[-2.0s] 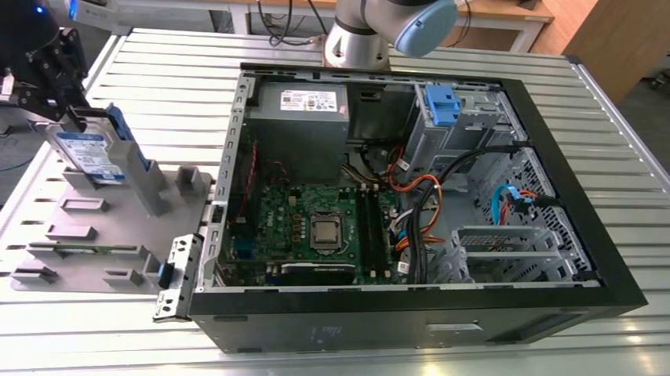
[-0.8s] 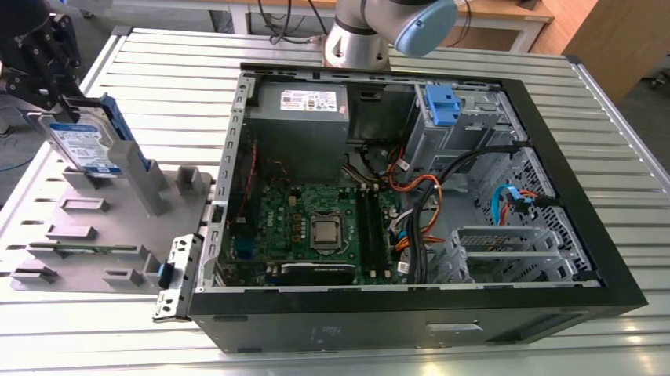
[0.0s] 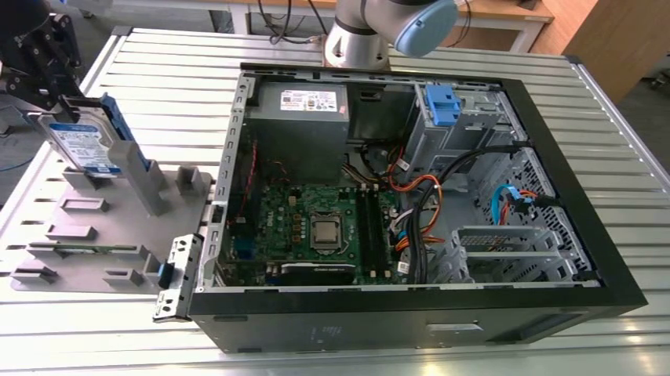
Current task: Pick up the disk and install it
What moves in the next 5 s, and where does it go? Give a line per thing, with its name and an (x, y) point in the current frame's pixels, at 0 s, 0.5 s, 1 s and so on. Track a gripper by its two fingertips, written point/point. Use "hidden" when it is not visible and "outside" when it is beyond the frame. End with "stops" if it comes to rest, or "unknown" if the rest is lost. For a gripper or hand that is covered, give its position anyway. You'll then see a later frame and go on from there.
hard disk in blue caddy: (95, 142) (95, 142) (92, 137) (83, 126) (72, 113) (63, 99) (53, 85) (44, 71) (38, 61) (32, 51) (27, 42)
gripper: (85, 114)/(78, 128) (85, 114)/(78, 128) (82, 110)/(74, 124) (75, 99)/(67, 113) (66, 85)/(57, 100) (55, 69)/(45, 84) (43, 52)/(32, 66) (32, 34)/(20, 49) (21, 19)/(9, 34) (14, 7)/outside outside

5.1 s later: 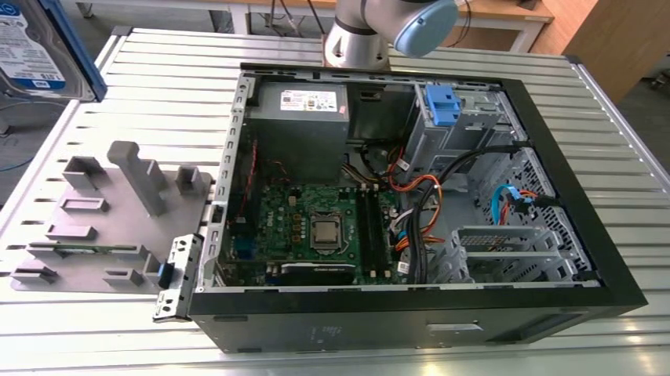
hard disk in blue caddy: (26, 40) (21, 31) (15, 21) (9, 11) (6, 6) (6, 6) (7, 5) (10, 5) (13, 5) (16, 5) (21, 5)

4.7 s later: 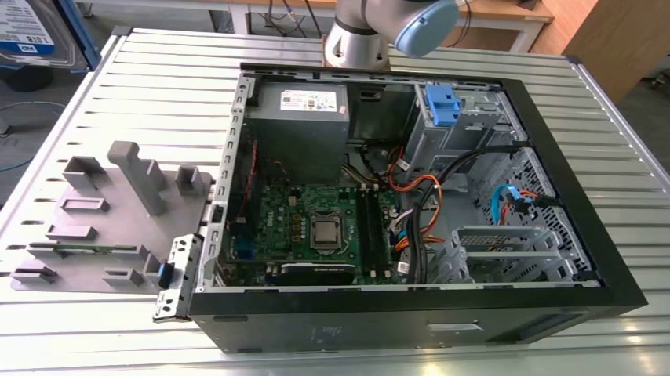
hard disk in blue caddy: (17, 5) (23, 5) (30, 5) (38, 6) (45, 6) (47, 6) (50, 6) (52, 6) stops

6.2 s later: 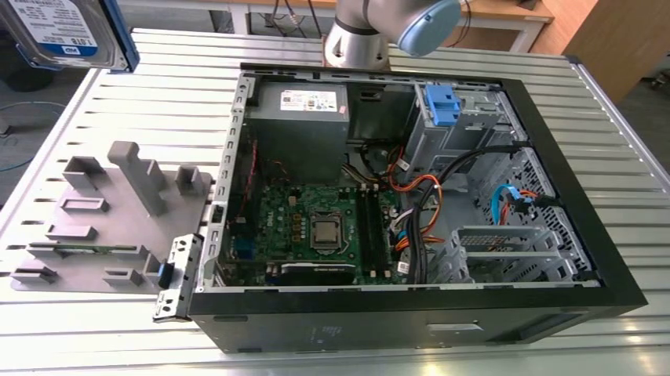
hard disk in blue caddy: (60, 6) (65, 6) (70, 6) (75, 7) (81, 7) (85, 7) (88, 7) (90, 7) (92, 7) stops

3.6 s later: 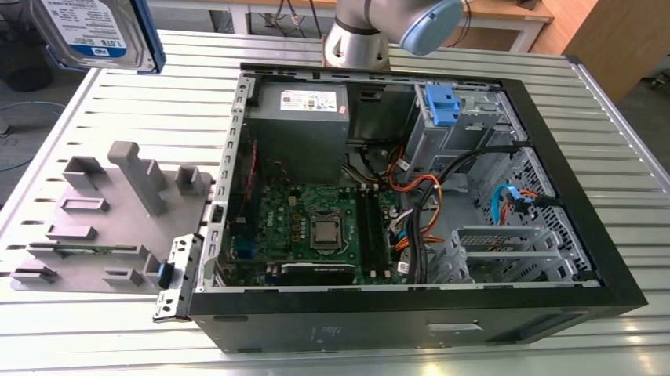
hard disk in blue caddy: (90, 7) (92, 7) (94, 7) (97, 7) (99, 7) (102, 7) (105, 7) (108, 7) (112, 7) (119, 8) (127, 8)

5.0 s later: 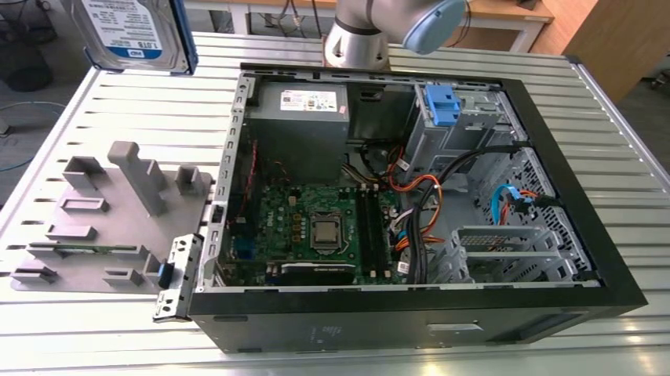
hard disk in blue caddy: (127, 8) (135, 8) (143, 8) (152, 8) (159, 8) (165, 8) (174, 9) (183, 9) (193, 9) (202, 9) (211, 9)

